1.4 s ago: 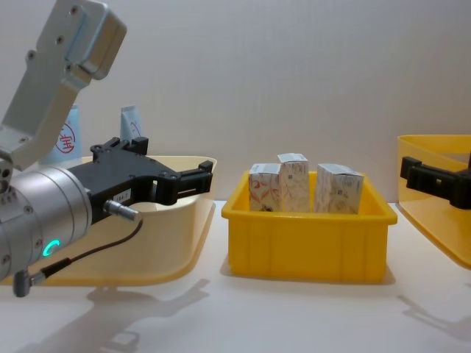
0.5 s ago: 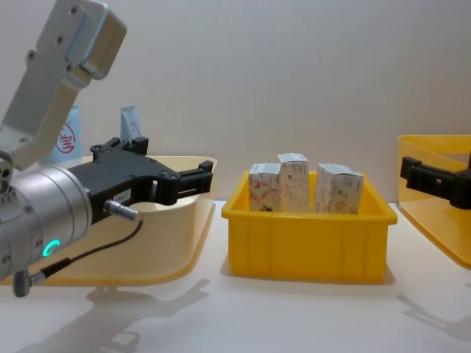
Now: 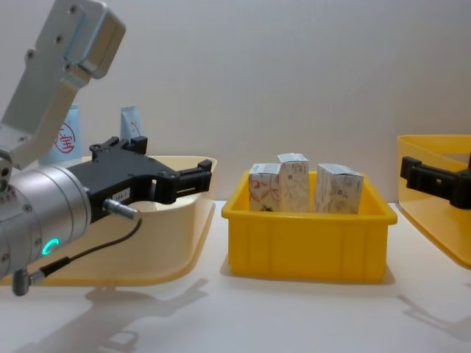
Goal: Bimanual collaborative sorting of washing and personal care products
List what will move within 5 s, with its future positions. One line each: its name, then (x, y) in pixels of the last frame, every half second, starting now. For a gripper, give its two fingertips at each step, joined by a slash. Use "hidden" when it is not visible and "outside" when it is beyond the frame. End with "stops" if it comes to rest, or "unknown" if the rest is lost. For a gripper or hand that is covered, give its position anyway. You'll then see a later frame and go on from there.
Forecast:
blue and white cleanser tube: (137, 175) (137, 175) (137, 175) (137, 175) (137, 175) (137, 175) (138, 175) (141, 174) (144, 171) (143, 152) (140, 84)
left gripper: (207, 171)/(141, 146) (192, 156)/(126, 140) (177, 142)/(112, 134) (165, 134)/(101, 132) (165, 148)/(104, 146) (172, 164)/(113, 160) (174, 169)/(120, 167) (167, 170)/(130, 169) (161, 169)/(135, 168) (159, 147)/(132, 148) (156, 76)/(129, 79)

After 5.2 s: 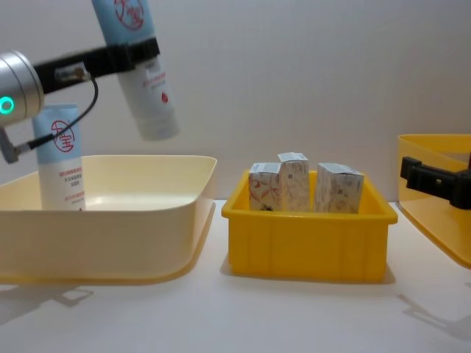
blue and white cleanser tube: (138, 57) (191, 56) (243, 56) (292, 63) (313, 84) (321, 91) (324, 93) (324, 94) (322, 94) stops
left gripper: (155, 47)/(127, 51) (209, 44)/(183, 49) (263, 42)/(239, 47) (312, 46)/(291, 52) (335, 67)/(314, 71) (344, 74)/(322, 78) (347, 76)/(325, 80) stops
right gripper: (405, 168)/(470, 161) (405, 168)/(470, 161) (405, 168)/(470, 161) (406, 168)/(470, 161) (411, 174)/(470, 165) (414, 182)/(470, 166) (392, 179)/(444, 158) (353, 172)/(405, 150) (311, 169)/(370, 147) (270, 167)/(334, 145) (262, 162)/(309, 146)

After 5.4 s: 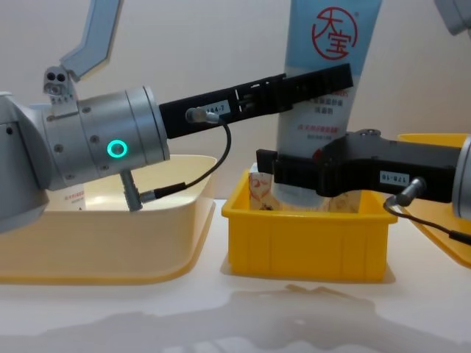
blue and white cleanser tube: (319, 93) (333, 88) (373, 74) (429, 47) (470, 31) hidden hidden hidden hidden hidden hidden
left gripper: (350, 75)/(324, 81) (363, 74)/(288, 90) (364, 74)/(277, 90) stops
right gripper: (260, 161)/(296, 149) (274, 152)/(310, 142) (313, 138)/(348, 129) (371, 108)/(407, 100) (422, 76)/(458, 70) outside outside outside outside outside outside

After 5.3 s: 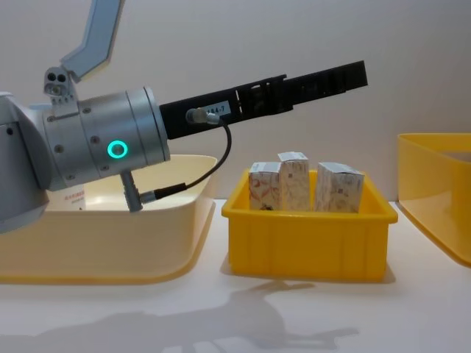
left gripper: (364, 74)/(277, 90) (363, 76)/(287, 90) (353, 98)/(298, 103) (324, 135)/(269, 130) (290, 159)/(233, 146) (254, 168)/(194, 149) (218, 174)/(154, 149) (208, 172)/(142, 146) stops
right gripper: outside outside (463, 105)/(470, 101) (429, 141)/(470, 135) (409, 164)/(470, 158) (401, 167)/(468, 160) (396, 166)/(464, 159) (378, 161)/(444, 153) (352, 166)/(418, 157) (330, 174)/(397, 167) (312, 181)/(379, 176)

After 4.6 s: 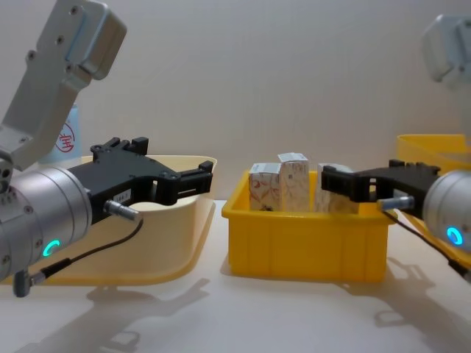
white patterned carton: (337, 207) (337, 207) (337, 207) (334, 196) (339, 167) (358, 115) (415, 37) hidden hidden hidden hidden
right gripper: (325, 176)/(393, 169) (308, 182)/(375, 178) (302, 182)/(359, 179) (310, 171)/(345, 169) (318, 141)/(353, 141) (341, 86)/(375, 87) (400, 10)/(435, 11) outside outside outside outside

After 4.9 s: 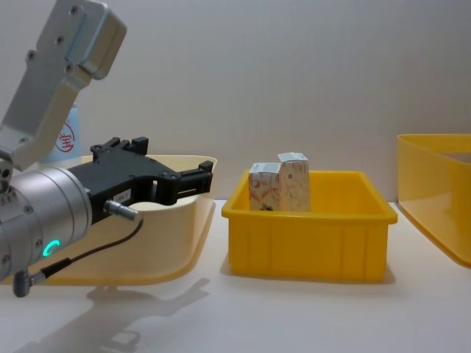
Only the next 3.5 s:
right gripper: outside outside outside outside (457, 75)/(470, 71) (444, 100)/(470, 96) (420, 141)/(470, 136) (405, 166)/(470, 160)

